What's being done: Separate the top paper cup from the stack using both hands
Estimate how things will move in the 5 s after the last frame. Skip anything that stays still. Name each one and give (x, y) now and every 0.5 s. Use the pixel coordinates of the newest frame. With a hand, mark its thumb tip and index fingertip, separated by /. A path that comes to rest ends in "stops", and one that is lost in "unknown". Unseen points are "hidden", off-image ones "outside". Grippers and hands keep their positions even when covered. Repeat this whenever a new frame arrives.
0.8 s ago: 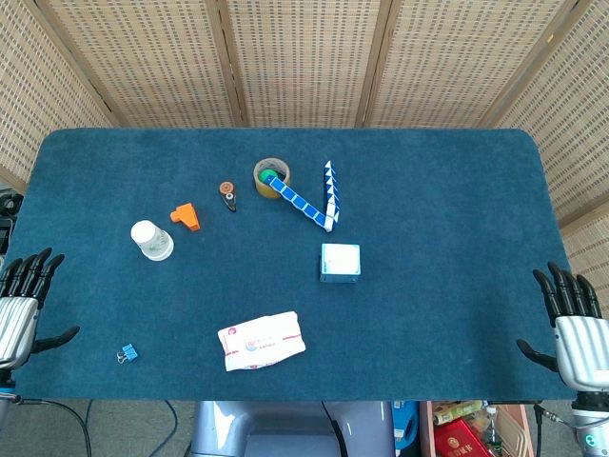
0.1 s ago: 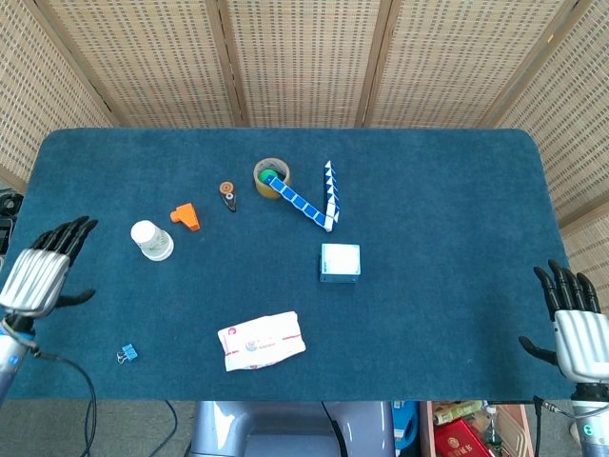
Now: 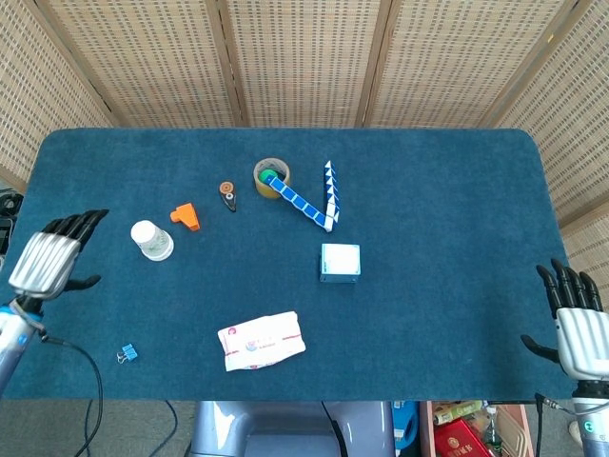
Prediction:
stack of white paper cups: (151, 240) (151, 240) (151, 239) (153, 233) (168, 220) (234, 227) (310, 241) (339, 248) (345, 252) (348, 254) (350, 255)
white paper cup with green print: (154, 243) (154, 243) (154, 242) (157, 236) (175, 222) (241, 228) (317, 243) (346, 250) (352, 255) (356, 256) (357, 258)
left hand: (101, 277)/(108, 210) (124, 263)/(135, 212) (143, 251)/(156, 214) (147, 245)/(150, 213) (160, 233)/(154, 202) (223, 238)/(216, 206) (297, 249)/(292, 217) (326, 256)/(322, 223) (334, 260)/(331, 227) (339, 262)/(335, 231) (340, 264)/(337, 233)
right hand: (521, 336)/(538, 266) (530, 333)/(548, 264) (537, 331)/(556, 262) (535, 332)/(554, 263) (527, 331)/(542, 263) (513, 306)/(517, 246) (480, 278)/(471, 236) (424, 268)/(409, 242) (385, 268)/(370, 248) (372, 265)/(360, 252) (374, 266)/(364, 257)

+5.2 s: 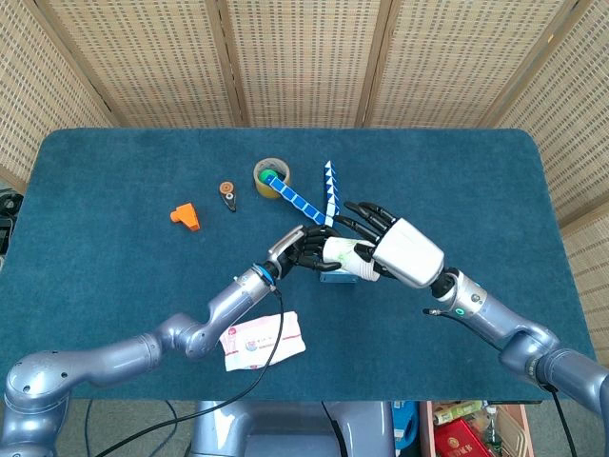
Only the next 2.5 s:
stack of white paper cups: (350, 256) (330, 242) (276, 223) (188, 221) (144, 244) (147, 251)
white paper cup with green print: (358, 259) (373, 258) (412, 271) (433, 293) (425, 301) (429, 309)
left hand: (341, 265)/(338, 233) (321, 252)/(317, 221) (266, 233)/(264, 201) (179, 232)/(183, 200) (133, 254)/(140, 215) (127, 252)/(131, 186)
right hand: (375, 268)/(365, 259) (394, 269)/(386, 261) (435, 277)/(429, 268) (453, 299)/(444, 289) (441, 304)/(429, 285) (437, 305)/(412, 252)

